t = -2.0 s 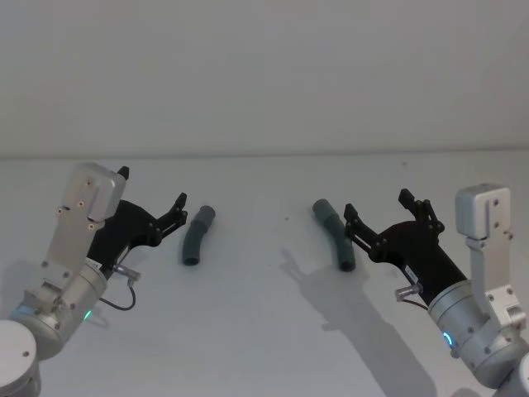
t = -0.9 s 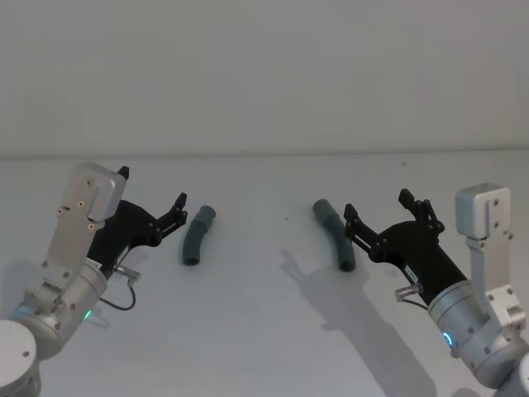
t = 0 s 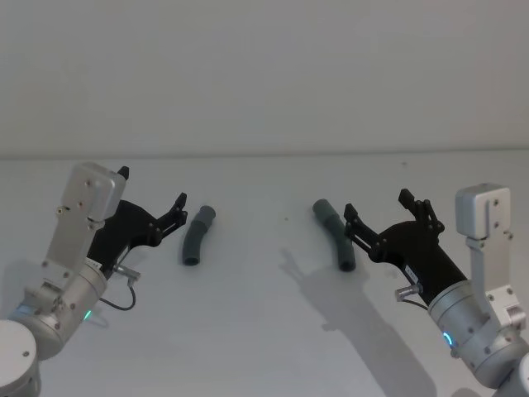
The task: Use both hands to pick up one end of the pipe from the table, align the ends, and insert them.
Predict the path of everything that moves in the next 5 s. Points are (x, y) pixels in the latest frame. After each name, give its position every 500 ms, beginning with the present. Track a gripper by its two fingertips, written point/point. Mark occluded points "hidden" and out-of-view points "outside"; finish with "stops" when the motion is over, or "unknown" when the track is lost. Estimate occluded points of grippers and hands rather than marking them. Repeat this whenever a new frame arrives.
robot's left gripper: (128, 170)/(182, 196) (128, 170)/(182, 196) (128, 169)/(182, 196) (138, 168)/(188, 193) (155, 173)/(201, 195) (168, 172)/(211, 196) (168, 178)/(211, 202) (167, 189)/(211, 209) (170, 205)/(214, 220) (174, 214)/(217, 228) (183, 213)/(224, 229)

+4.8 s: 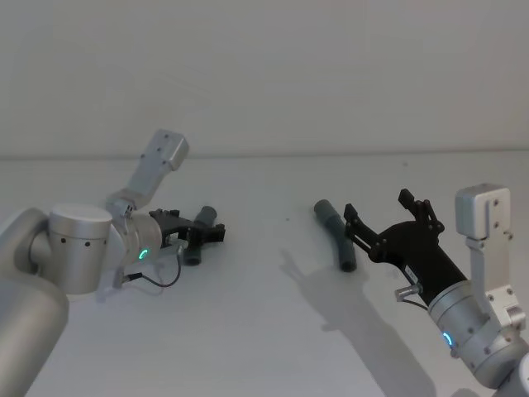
robot's left gripper: (179, 215)/(221, 230) (186, 209)/(227, 227) (180, 188)/(220, 211) (179, 184)/(220, 207) (181, 196)/(222, 218) (184, 199)/(225, 220) (184, 211)/(225, 231) (185, 215)/(224, 234) (194, 219)/(215, 229) (196, 221)/(211, 228) (196, 221)/(210, 228)

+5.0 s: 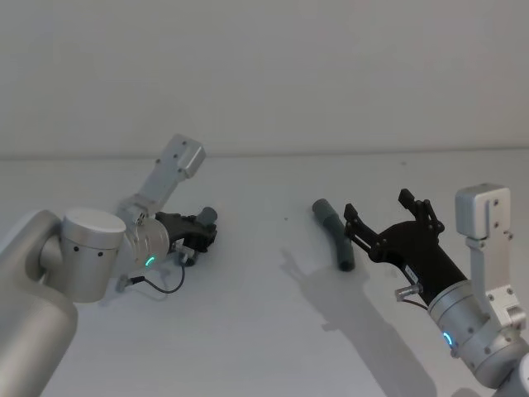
robot's right gripper: (348, 208)/(401, 192) (348, 208)/(401, 192) (346, 206)/(399, 190) (336, 198)/(386, 181) (328, 194)/(375, 178) (322, 202)/(366, 187) (317, 211)/(359, 196) (312, 216)/(354, 201) (314, 217)/(356, 203) (318, 219)/(359, 207) (311, 218)/(351, 205)

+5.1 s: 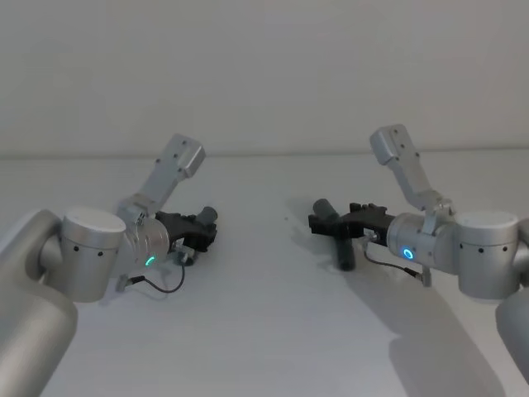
dark gray pipe with translucent connector: (198, 235) (198, 235) (198, 235) (198, 235) (198, 235) (198, 235) (198, 235) (200, 231) (205, 222) (210, 214) (224, 199)
dark gray pipe: (336, 233) (336, 233) (336, 233) (336, 233) (336, 233) (338, 234) (339, 234) (339, 234) (339, 233) (340, 233) (349, 222)
robot's left gripper: (196, 221)/(210, 228) (196, 221)/(210, 228) (196, 221)/(210, 228) (196, 221)/(210, 228) (196, 221)/(210, 228) (196, 221)/(210, 228) (196, 221)/(210, 228) (196, 221)/(210, 228) (196, 221)/(210, 228) (205, 207)/(219, 215) (231, 179)/(243, 189)
robot's right gripper: (310, 219)/(350, 206) (310, 224)/(349, 209) (310, 226)/(349, 210) (311, 229)/(349, 211) (313, 230)/(347, 213) (323, 225)/(338, 218) (326, 224)/(336, 219) (326, 224)/(336, 219) (326, 224)/(336, 219) (326, 224)/(336, 219) (333, 217)/(343, 211)

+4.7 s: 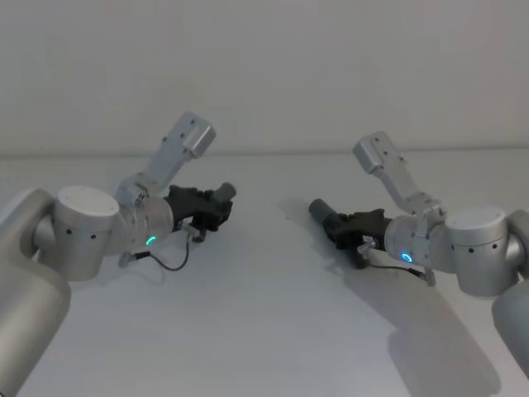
dark gray pipe with translucent connector: (212, 210) (232, 192) (249, 178) (252, 185) (254, 192) (254, 198) (253, 203) stops
dark gray pipe: (340, 232) (355, 215) (369, 199) (378, 189) (388, 179) (380, 184) (360, 201) (349, 203) (344, 203) (342, 203) (344, 199)
robot's left gripper: (215, 195)/(228, 204) (241, 170)/(253, 182) (262, 162)/(271, 178) (275, 170)/(280, 189) (273, 179)/(276, 199) (268, 184)/(271, 205) (268, 189)/(271, 210) stops
robot's right gripper: (327, 224)/(337, 219) (340, 209)/(349, 202) (355, 193)/(364, 184) (369, 183)/(375, 171) (386, 176)/(390, 162) (373, 194)/(375, 179) (354, 207)/(355, 192) (343, 210)/(343, 194) (337, 211)/(338, 195) (336, 210)/(337, 195) (338, 206)/(339, 190)

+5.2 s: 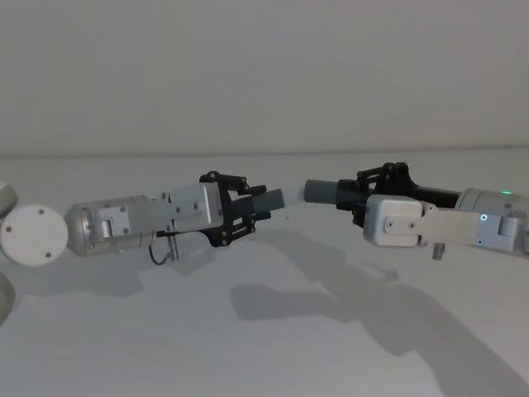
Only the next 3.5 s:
dark gray pipe: (346, 195) (346, 191) (347, 192) (347, 194) (343, 195) (339, 197) stops
robot's right gripper: (340, 201)/(341, 186) (340, 198)/(342, 182) (346, 196)/(347, 180) (341, 201)/(342, 185) (337, 205)/(338, 190) (333, 204)/(334, 189) stops

